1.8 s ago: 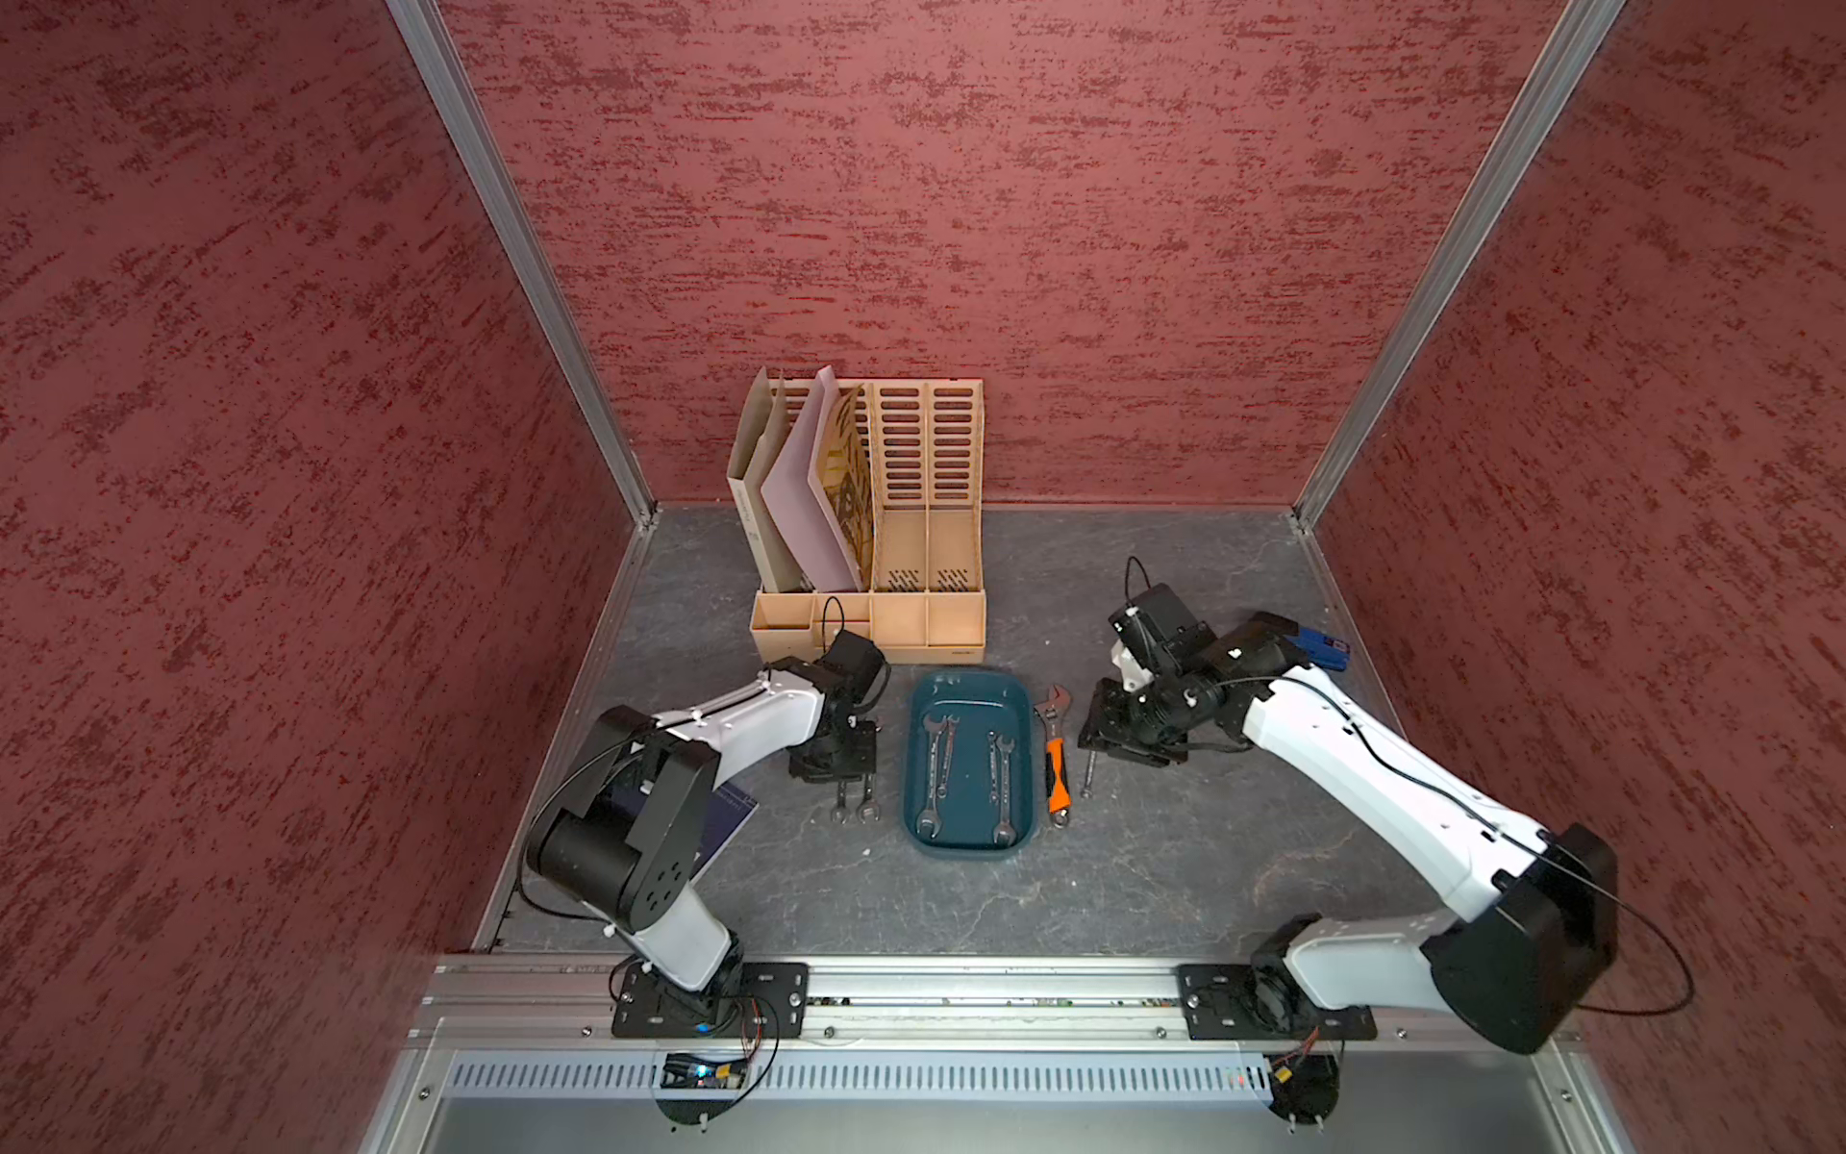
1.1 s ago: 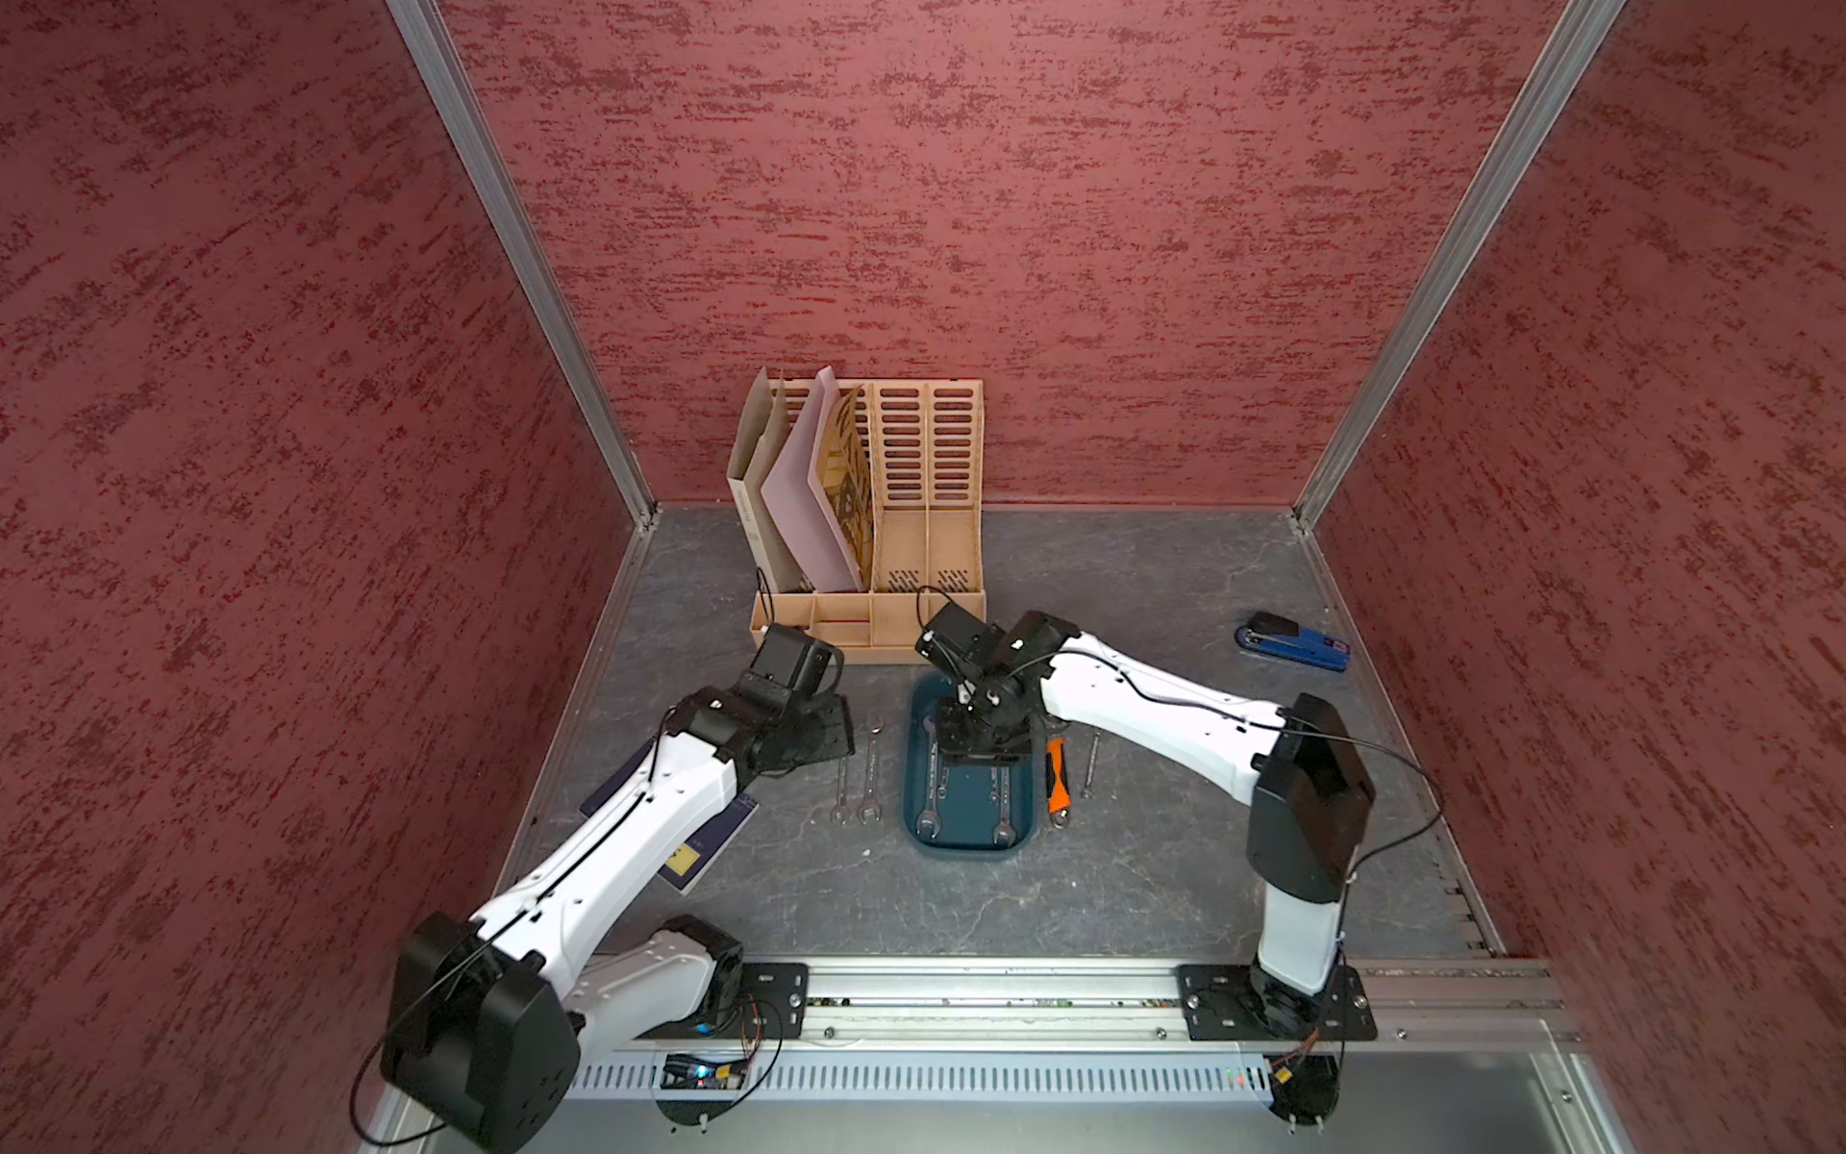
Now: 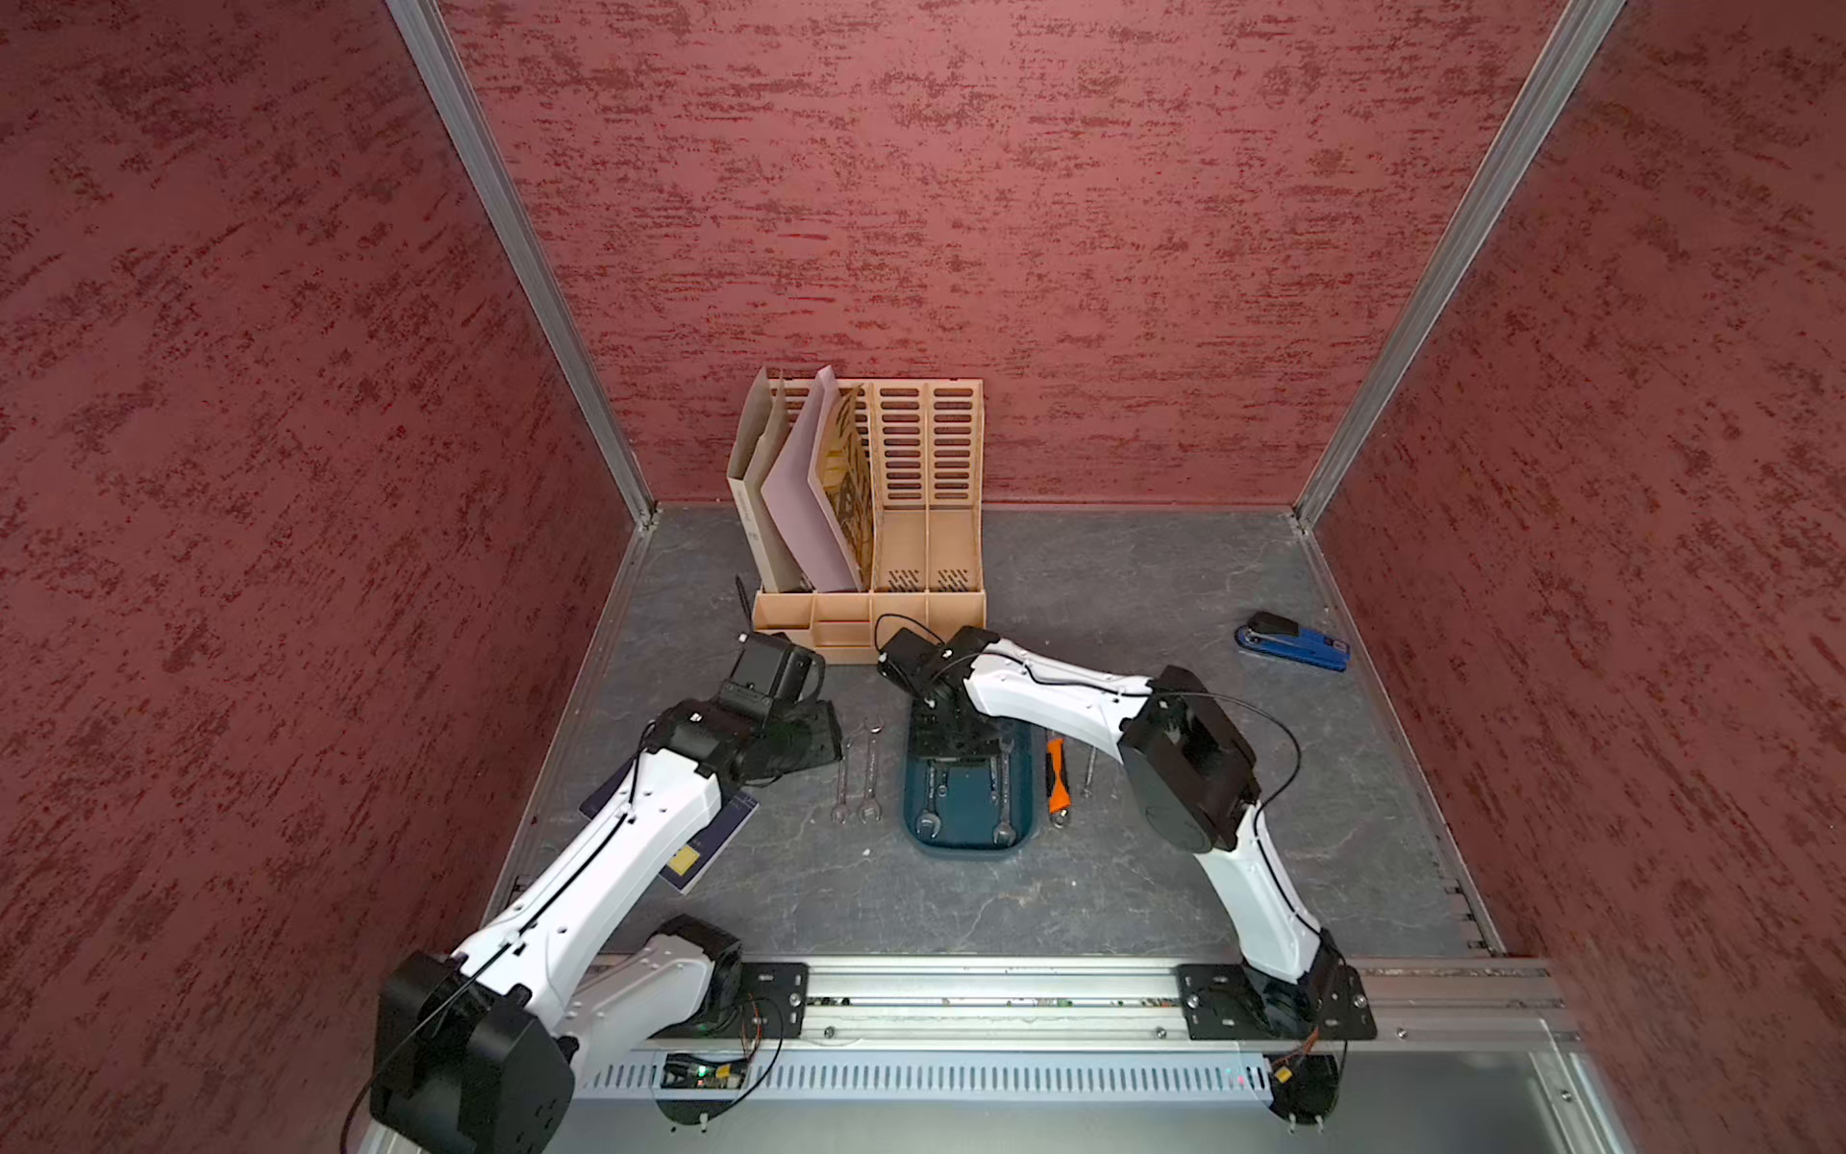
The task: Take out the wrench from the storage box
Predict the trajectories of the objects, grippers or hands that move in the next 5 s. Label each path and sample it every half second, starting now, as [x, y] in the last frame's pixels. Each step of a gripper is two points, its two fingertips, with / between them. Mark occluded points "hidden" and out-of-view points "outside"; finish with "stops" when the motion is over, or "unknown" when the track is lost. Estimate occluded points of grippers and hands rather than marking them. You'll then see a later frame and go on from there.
small silver wrench: [946, 762] [946, 762] [954, 763] [970, 764] [972, 762] [972, 762] [981, 767] [1004, 741] [1092, 750] [1130, 760] [1113, 767]
robot's left gripper: [800, 743]/[839, 735] [799, 743]/[838, 734] [801, 744]/[839, 735] [801, 743]/[839, 735] [801, 743]/[839, 734] [801, 743]/[839, 734] [801, 743]/[839, 734] [801, 743]/[839, 734] [803, 745]/[841, 736] [874, 735]/[914, 730] [926, 739]/[969, 737]
robot's right gripper: [948, 760]/[965, 760] [944, 759]/[964, 758] [945, 760]/[968, 760] [966, 770]/[983, 769] [964, 760]/[981, 760] [968, 761]/[975, 761] [977, 762]/[983, 762] [993, 726]/[1000, 726] [1089, 745]/[1096, 746] [1124, 761]/[1130, 762] [1105, 769]/[1125, 773]

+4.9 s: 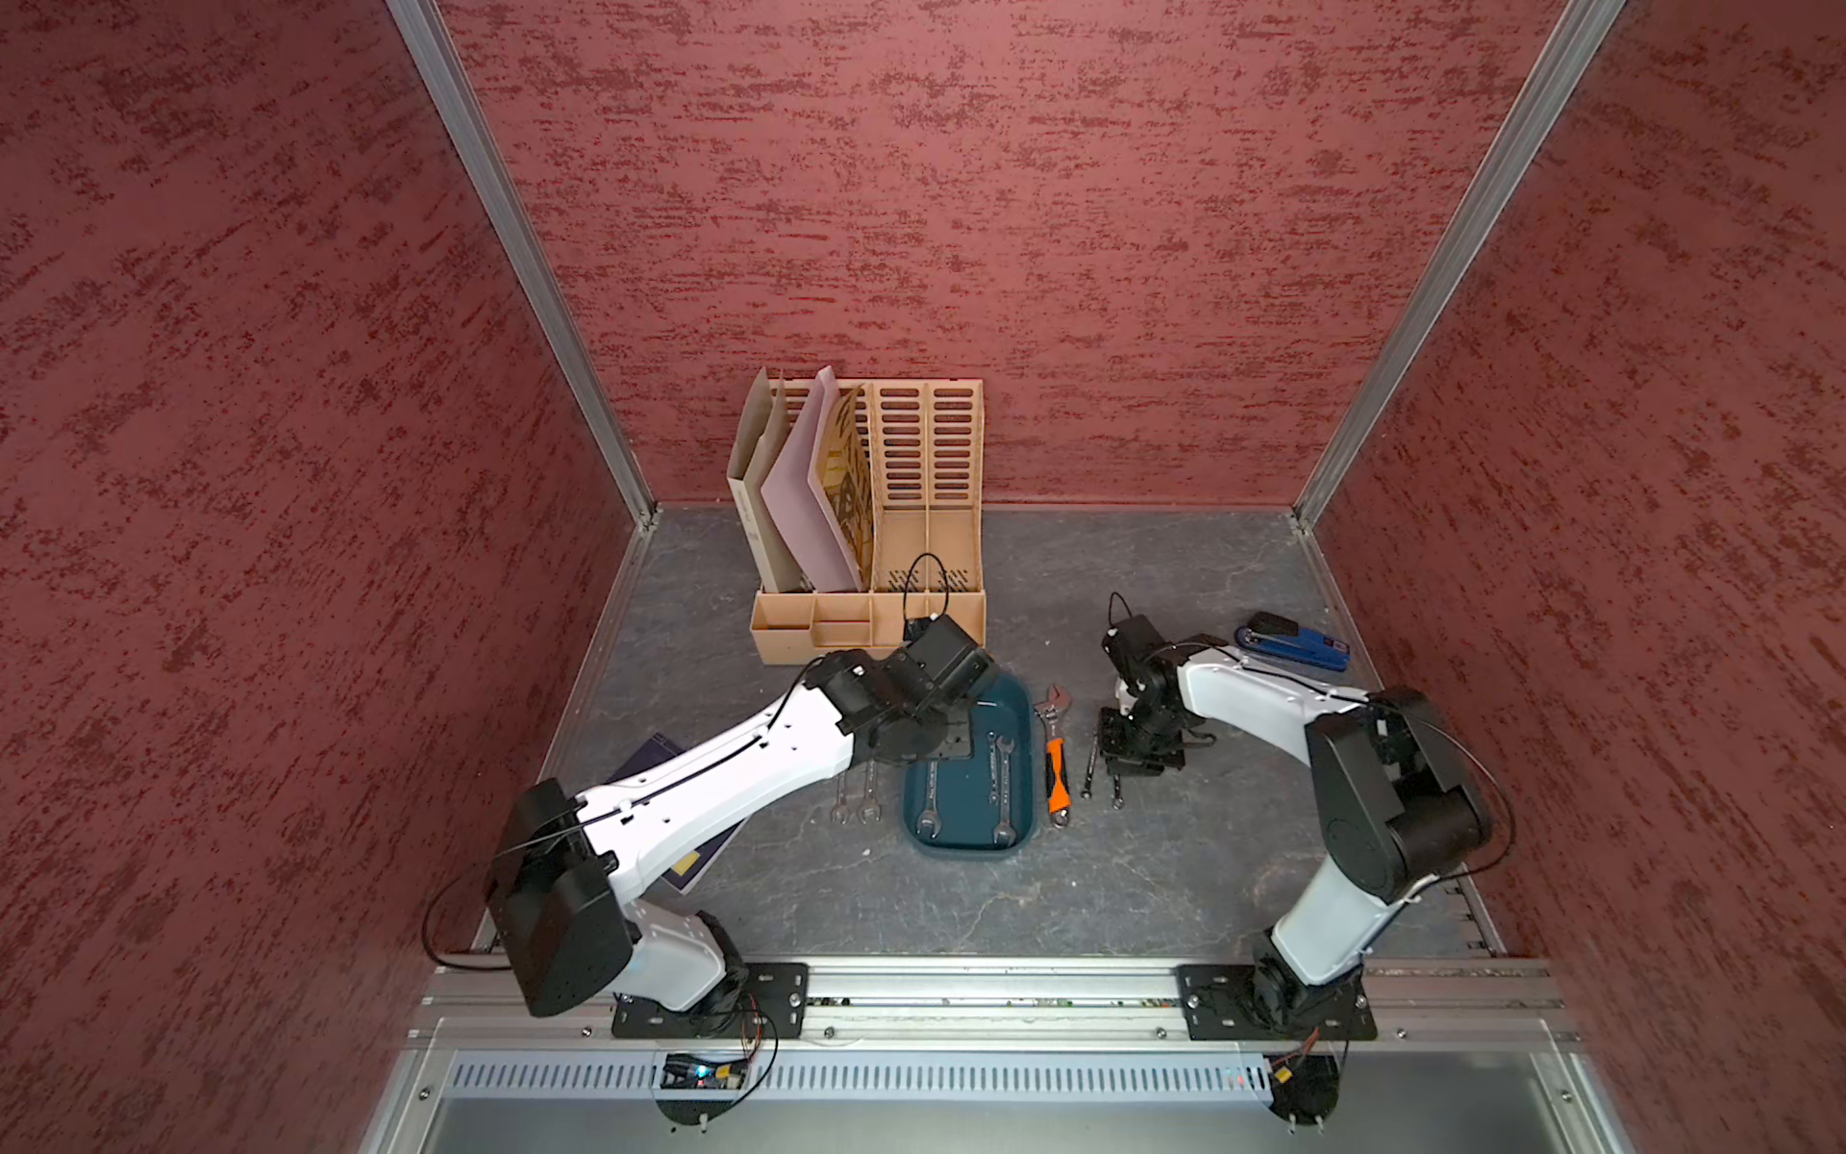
large silver wrench: [932, 779] [932, 779] [932, 779] [932, 779] [934, 779] [952, 779] [952, 779] [955, 779] [960, 779] [958, 768] [901, 724]
robot's left gripper: [922, 736]/[964, 733] [934, 742]/[977, 740] [938, 740]/[979, 741] [932, 755]/[974, 757] [929, 768]/[977, 769] [951, 770]/[991, 771] [945, 766]/[972, 767] [952, 772]/[969, 774] [959, 772]/[968, 773] [953, 761]/[963, 762] [904, 708]/[915, 708]

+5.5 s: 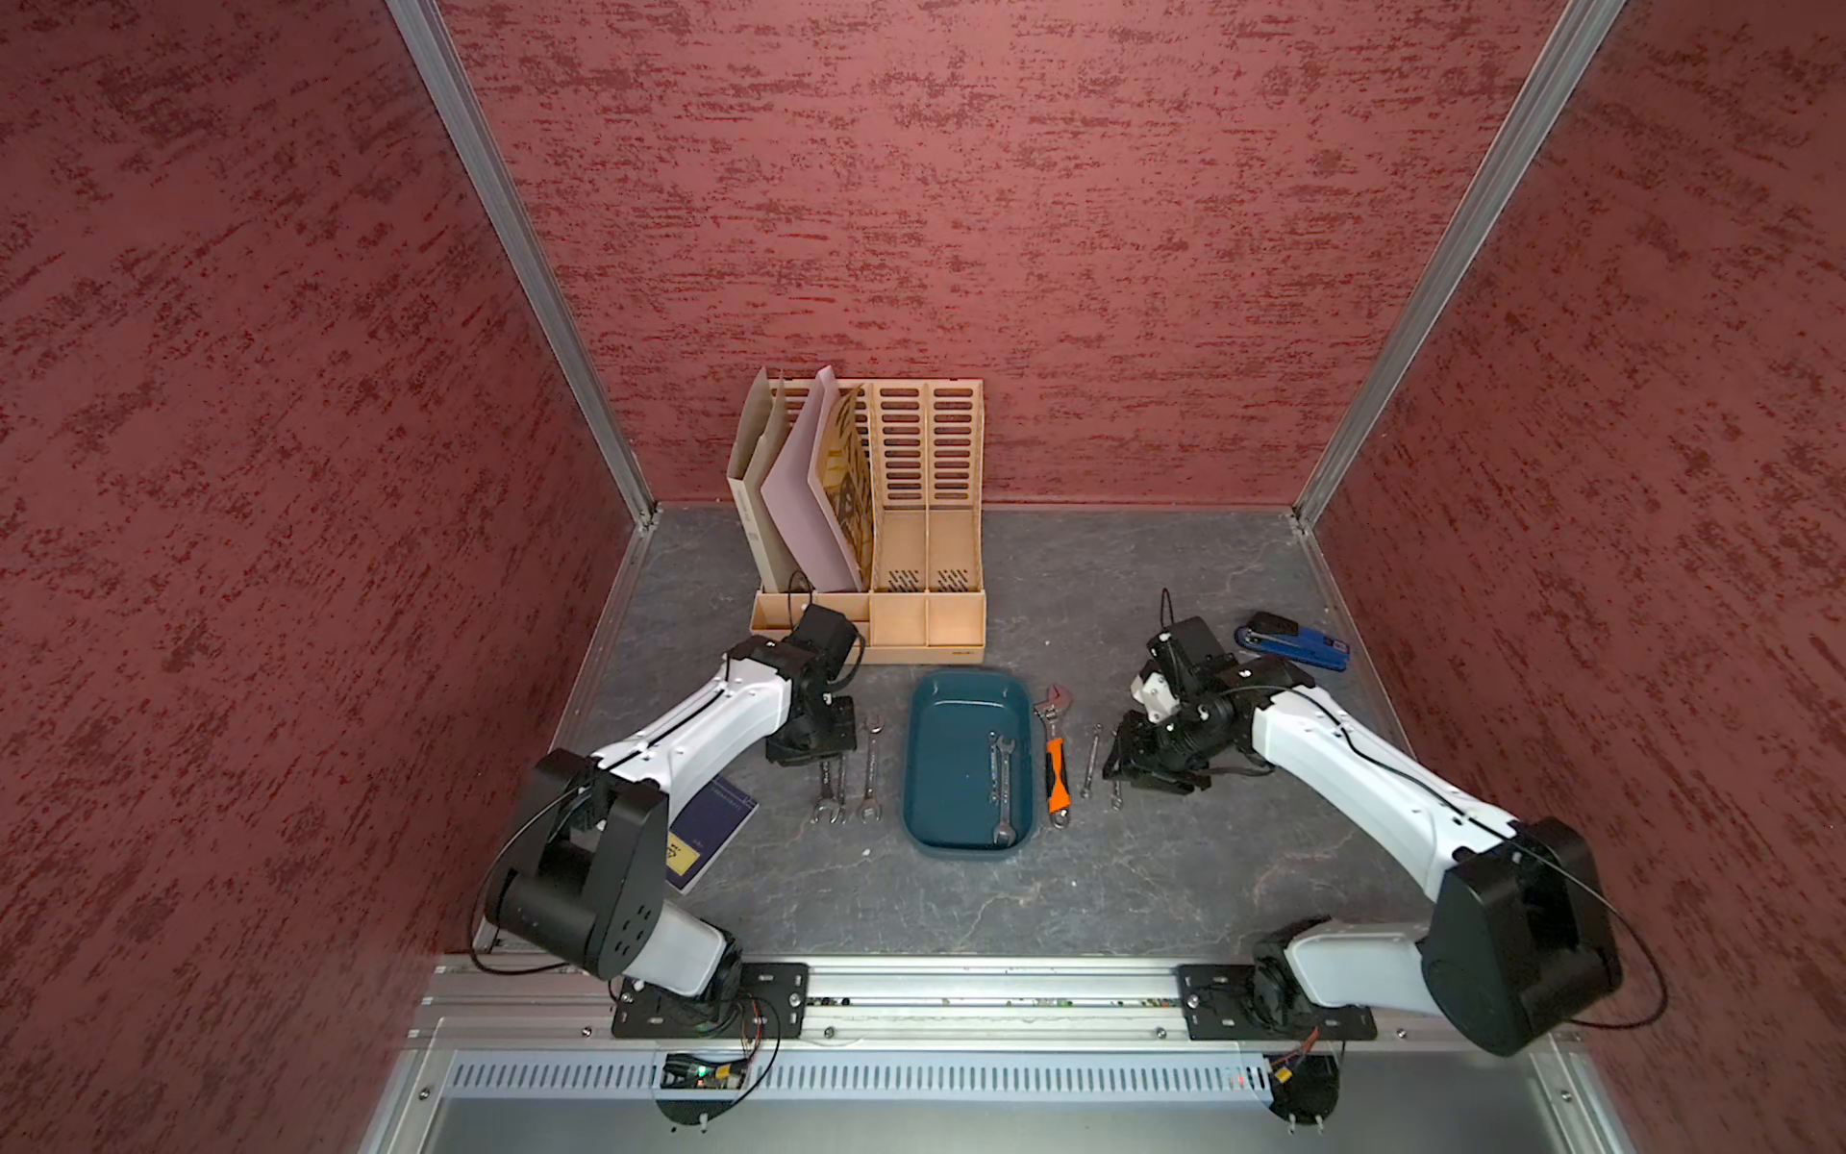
robot's left gripper: [821, 754]/[831, 753] [814, 767]/[823, 765] [804, 768]/[836, 766] [802, 712]/[854, 702] [721, 704]/[779, 675] [726, 710]/[784, 679] [729, 711]/[785, 680] [734, 711]/[788, 681] stops
robot's right gripper: [1104, 774]/[1131, 783] [1104, 776]/[1131, 784] [1097, 762]/[1124, 771] [1075, 735]/[1105, 743] [1022, 744]/[1054, 747] [976, 783]/[1014, 782] [961, 788]/[1011, 785] [950, 777]/[1012, 775] [942, 775]/[1001, 773] [937, 762]/[985, 759] [954, 756]/[980, 753]

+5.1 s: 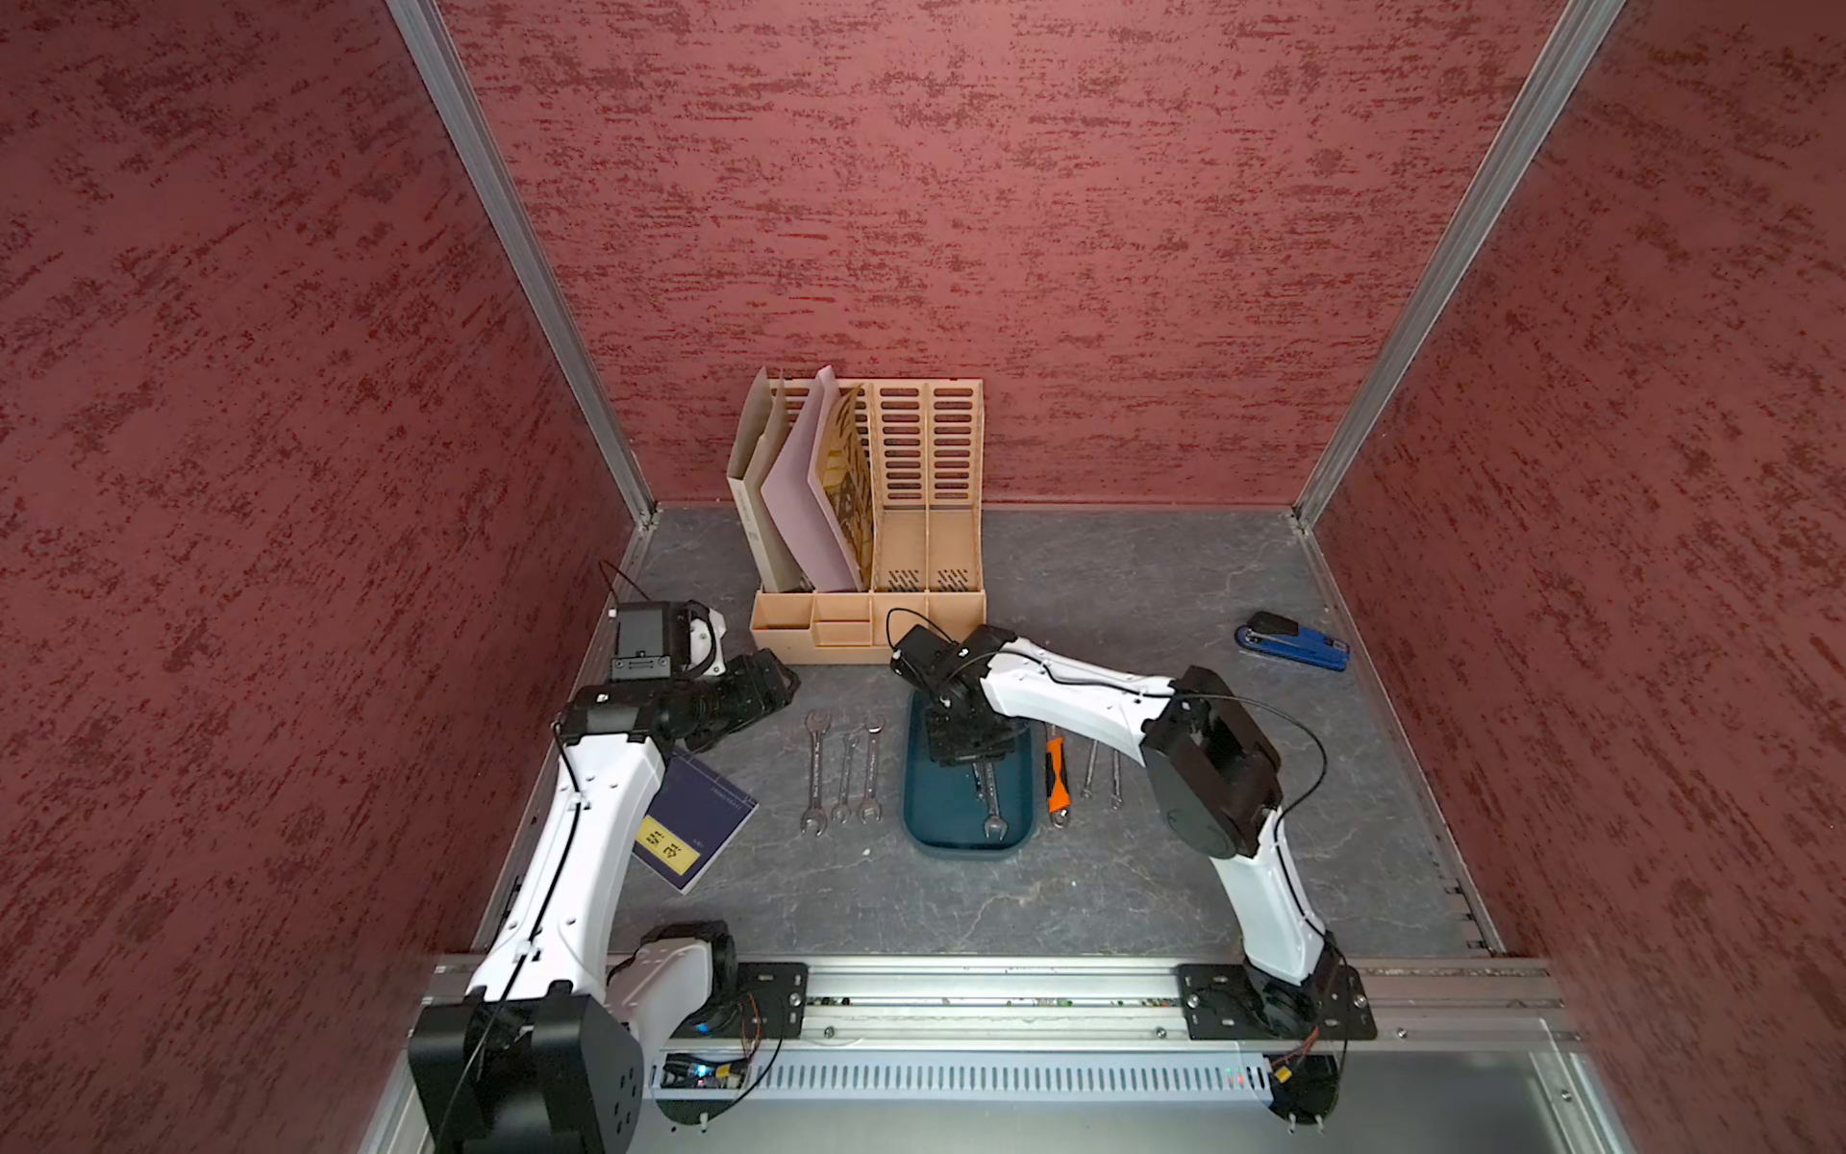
small silver wrench: [975, 762] [975, 760] [976, 755] [979, 747] [982, 739] [1029, 743] [1106, 754] [1136, 762] stops
robot's left gripper: [746, 710]/[797, 681] [747, 710]/[798, 681] [747, 710]/[798, 681] [747, 710]/[798, 681] [747, 710]/[798, 681] [750, 711]/[801, 683] [758, 713]/[811, 688] [759, 714]/[813, 690] [777, 713]/[836, 698] [844, 700]/[904, 694] [934, 734]/[997, 735]
robot's right gripper: [957, 757]/[980, 754] [962, 762]/[981, 760] [965, 764]/[976, 763] [968, 763]/[974, 763] [976, 748]/[981, 748] [1034, 704]/[1040, 704] [1125, 746]/[1131, 747] [1130, 767]/[1137, 768] [1122, 757]/[1153, 762] [1126, 728]/[1163, 736] [1140, 727]/[1181, 736]

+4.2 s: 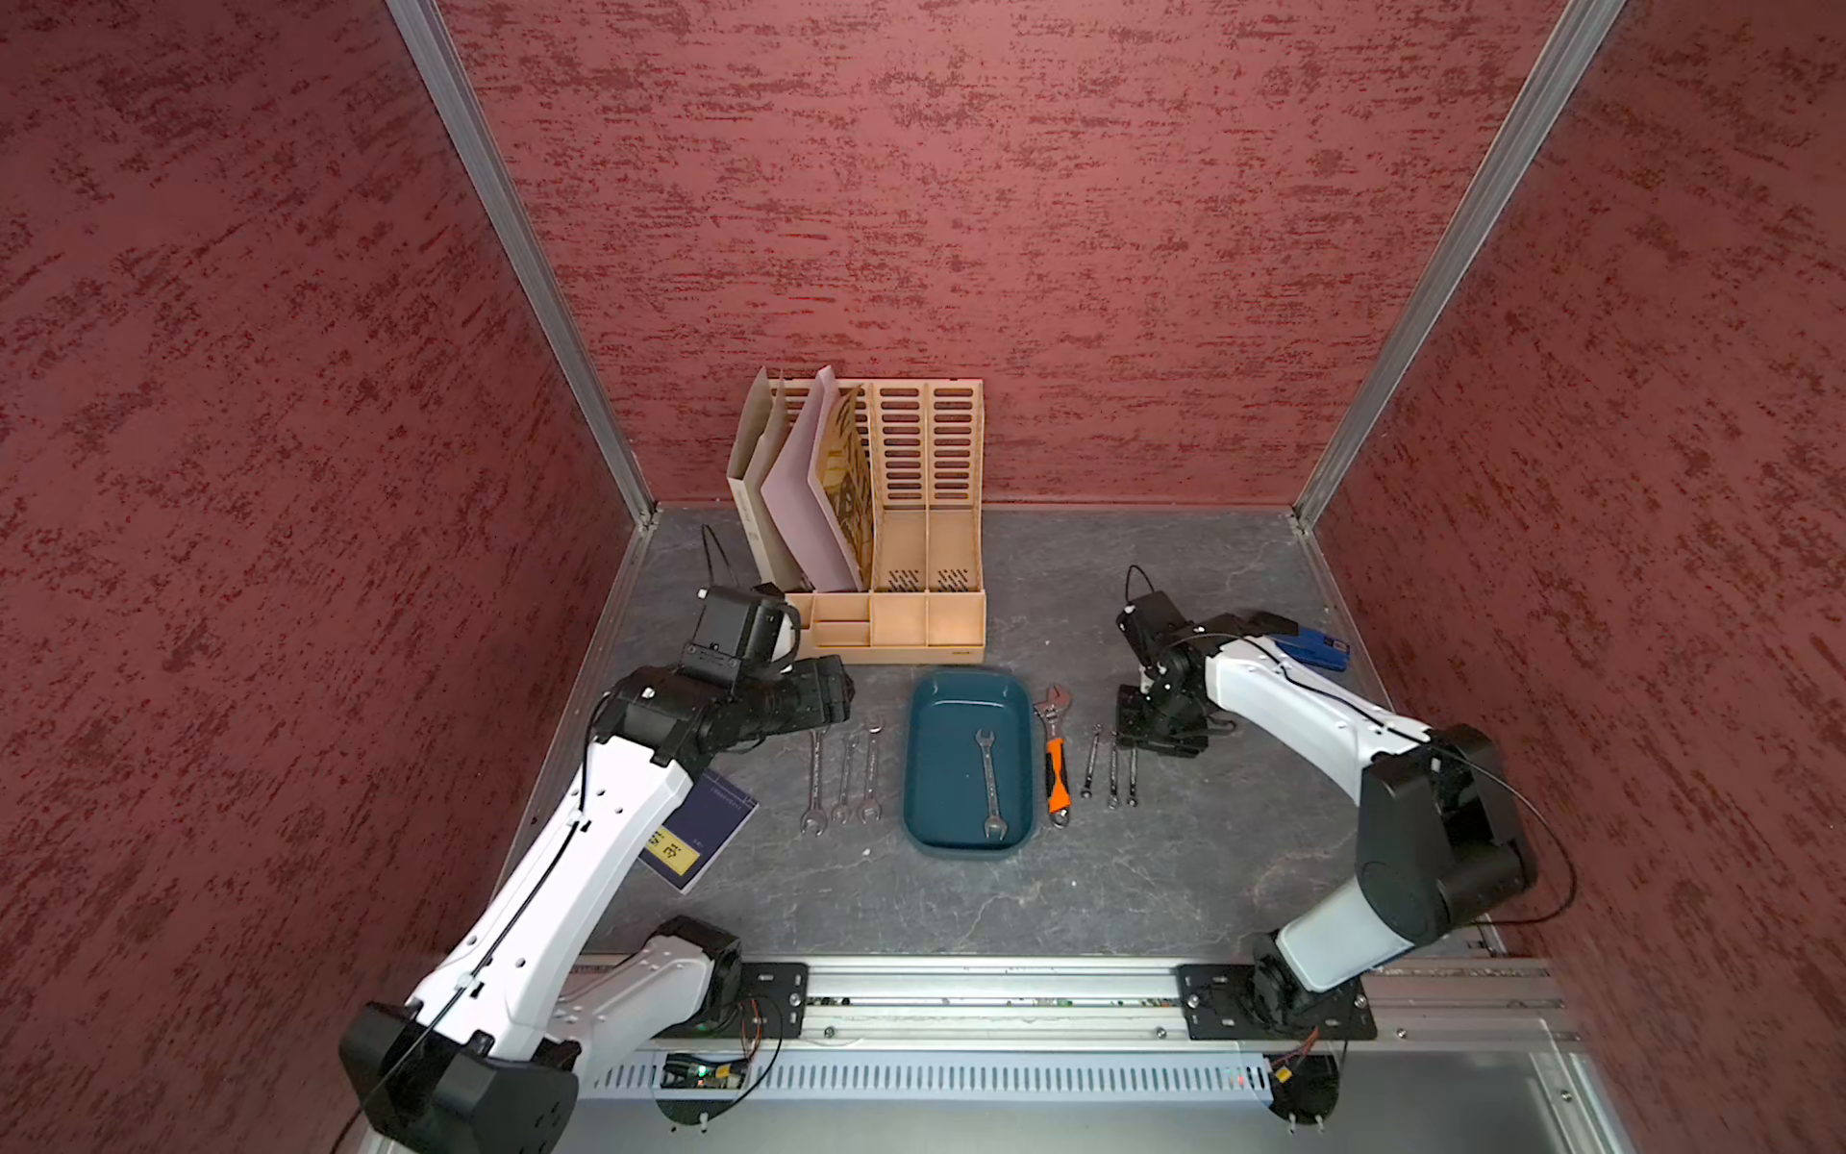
large silver wrench: [989, 785] [989, 785] [989, 785] [989, 785] [989, 785] [986, 785] [977, 785] [969, 773] [929, 766] [866, 768] [803, 770]
robot's left gripper: [790, 702]/[852, 689] [885, 703]/[948, 699] [944, 744]/[1006, 746] [962, 769]/[1007, 772] [977, 775]/[1006, 777] [978, 780]/[990, 781] [975, 777]/[983, 778] [968, 758]/[977, 759] [930, 725]/[939, 725] [812, 738]/[821, 736] [786, 766]/[794, 764]

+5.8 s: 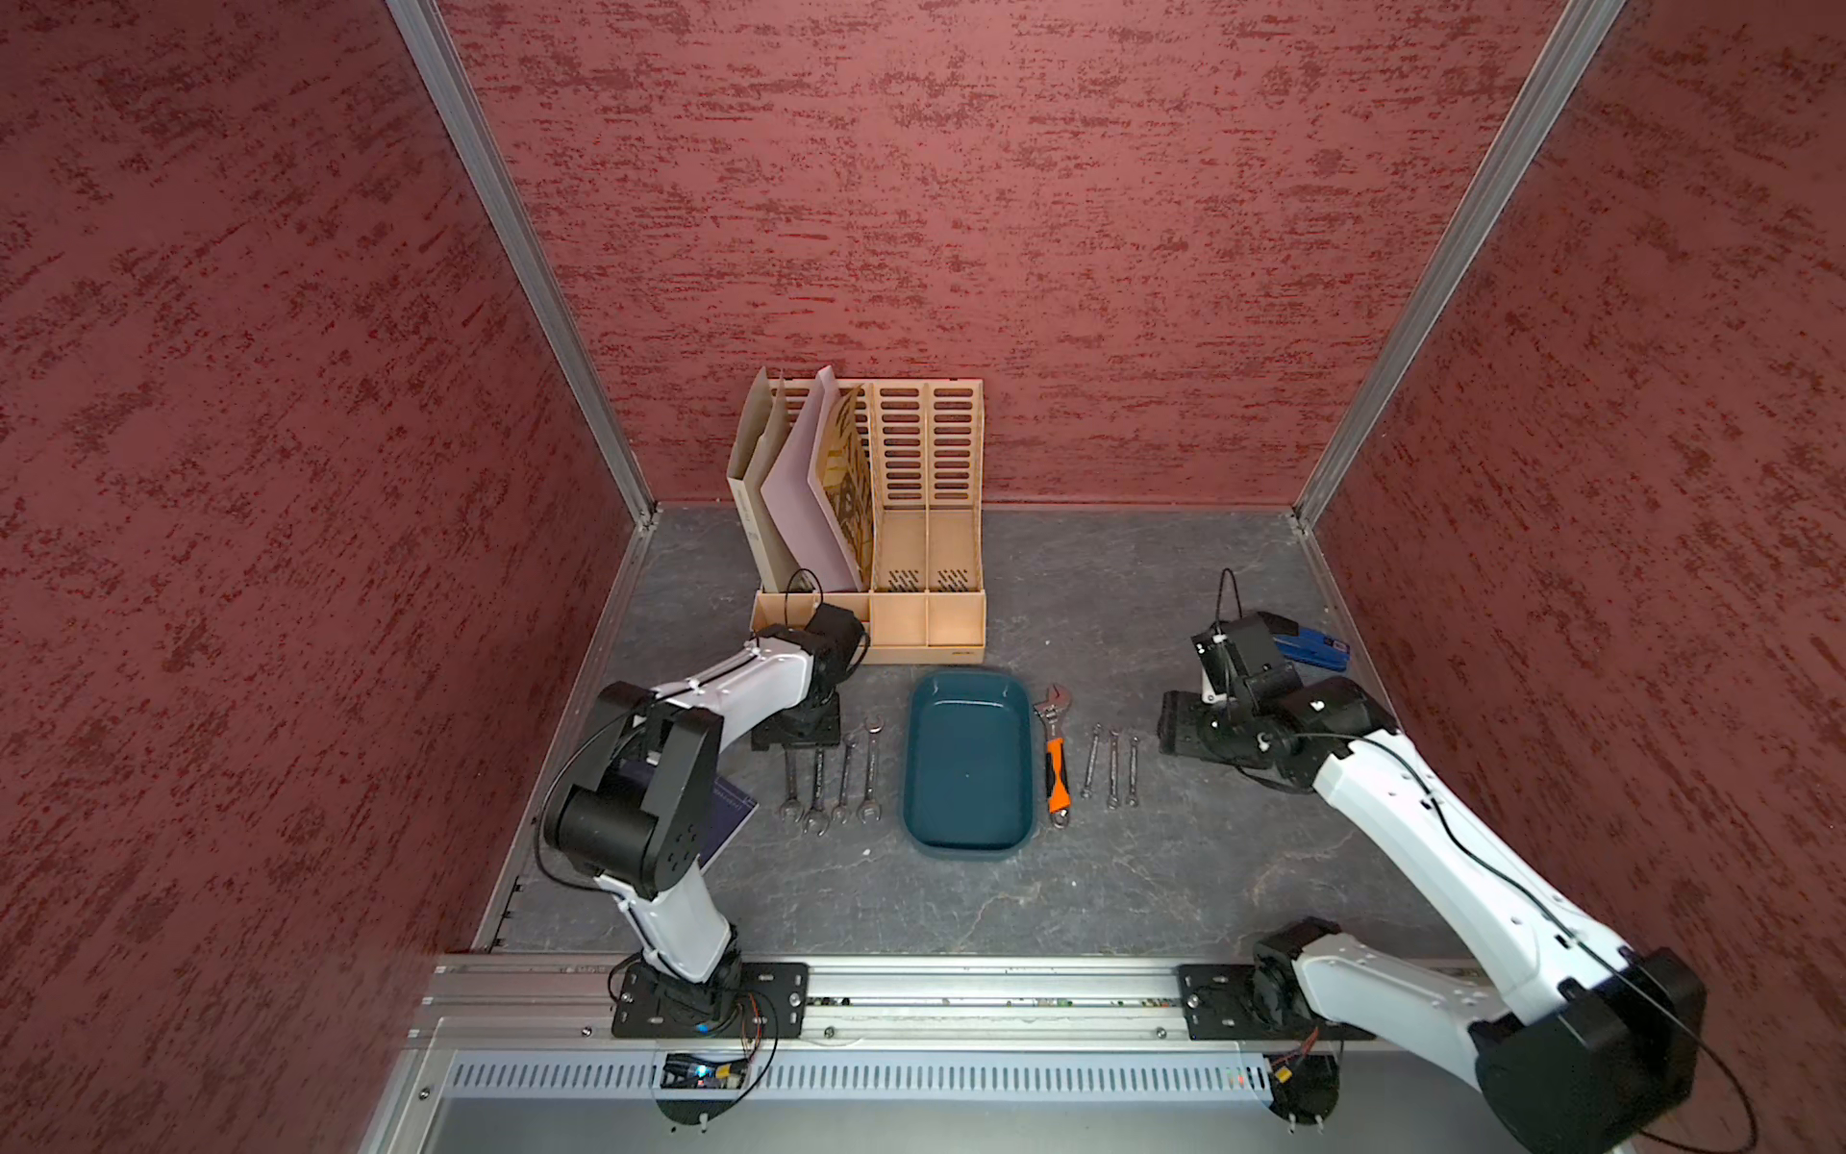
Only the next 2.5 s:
robot's left gripper: [768, 742]/[812, 741] [725, 660]/[800, 643] [689, 684]/[762, 666] [697, 672]/[768, 663] [722, 659]/[788, 656] [731, 637]/[797, 637]
robot's right gripper: [1161, 727]/[1215, 736] [1183, 711]/[1261, 718] [1174, 673]/[1247, 676] [1178, 640]/[1249, 644] stops

